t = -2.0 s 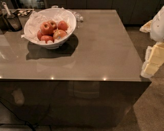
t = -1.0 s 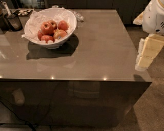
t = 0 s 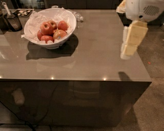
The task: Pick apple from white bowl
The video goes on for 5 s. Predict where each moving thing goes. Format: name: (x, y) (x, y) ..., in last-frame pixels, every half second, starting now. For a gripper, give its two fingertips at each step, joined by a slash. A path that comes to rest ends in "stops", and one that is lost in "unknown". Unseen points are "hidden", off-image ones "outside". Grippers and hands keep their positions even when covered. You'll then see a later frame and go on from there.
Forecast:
robot gripper: (125, 57)/(117, 11) (116, 49)/(110, 7) (107, 40)/(102, 3) (97, 32)/(93, 0) (83, 25)/(81, 0) (79, 23)/(78, 0) (73, 23)/(72, 0) (62, 24)/(62, 1) (59, 25)/(59, 3) (53, 28)/(53, 7) (48, 29)/(49, 9)

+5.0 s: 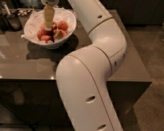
robot gripper: (48, 29)/(49, 9) (46, 31)/(46, 11) (44, 33)/(45, 13) (45, 35)/(46, 16) (48, 36)/(49, 17) (49, 37)/(50, 18) (49, 38)/(50, 19) (47, 38)/(49, 19) (47, 39)/(48, 19) (48, 38)/(50, 20) (50, 38)/(52, 20)

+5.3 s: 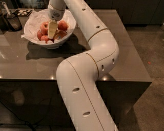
red apple: (47, 28) (45, 28) (45, 28) (44, 26) (44, 26) (44, 26) stops
robot gripper: (50, 38)/(53, 21) (50, 35)/(51, 26) (50, 34)/(51, 28) (51, 29)/(51, 25) (51, 27)/(51, 24) (50, 26)/(51, 24) (50, 29)/(52, 20) (51, 32)/(53, 16) (50, 34)/(51, 15) (48, 35)/(49, 16) (48, 35)/(49, 17)

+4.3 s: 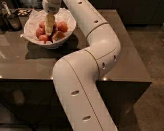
robot gripper: (48, 34)/(49, 16) (48, 35)/(49, 16) (48, 35)/(48, 18) (48, 34)/(48, 21) (49, 36)/(50, 17) (49, 37)/(50, 18) (49, 37)/(49, 19) (49, 37)/(48, 21) stops

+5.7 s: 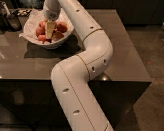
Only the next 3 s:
red apple: (45, 28) (44, 28) (43, 27) (43, 23) (43, 19) (43, 15) (42, 11)
robot gripper: (48, 38)/(48, 22) (47, 34)/(46, 24) (46, 34)/(45, 24) (46, 31)/(45, 20) (46, 27)/(45, 16) (46, 23)/(44, 11) (46, 19)/(44, 7)

